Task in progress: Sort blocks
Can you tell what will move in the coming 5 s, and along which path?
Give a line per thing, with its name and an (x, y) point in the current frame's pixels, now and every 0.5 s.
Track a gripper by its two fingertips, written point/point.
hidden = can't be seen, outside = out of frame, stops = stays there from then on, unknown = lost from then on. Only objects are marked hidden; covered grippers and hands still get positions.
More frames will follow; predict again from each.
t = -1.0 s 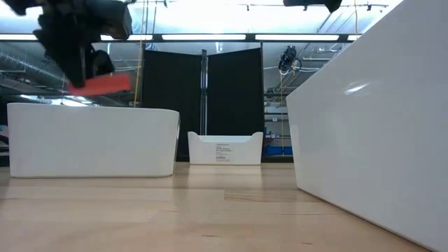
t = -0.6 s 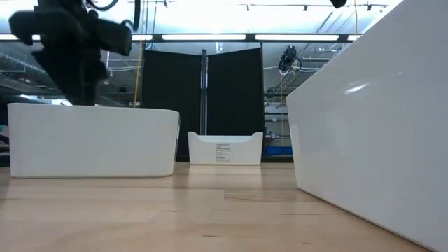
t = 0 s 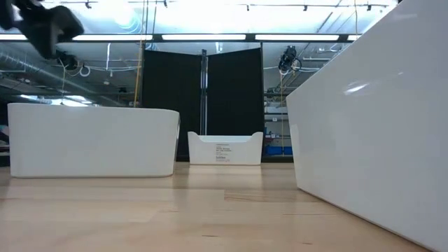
robot's left gripper: (48, 56)/(7, 27) (28, 42)/outside (26, 40)/outside (12, 39)/outside (10, 46)/outside outside outside outside outside outside (118, 93)/(116, 92)
robot's right gripper: (447, 66)/(447, 79) outside outside outside outside outside/(383, 38) outside/(342, 3) outside/(339, 3) outside/(336, 2) outside outside

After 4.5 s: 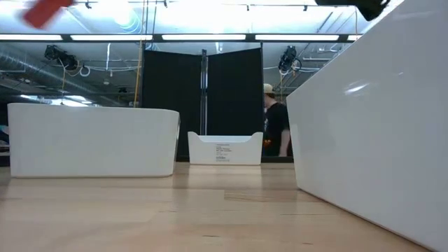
robot's left gripper: outside (118, 93)/(116, 92) (139, 63)/(137, 54) (122, 34)/(121, 34) (108, 38)/(107, 38) (103, 40)/(103, 40) (110, 51)/(110, 51) (120, 70)/(120, 69) stops
robot's right gripper: outside outside outside outside (354, 49)/(354, 49) (366, 54)/(366, 54) (372, 46)/(372, 46) stops

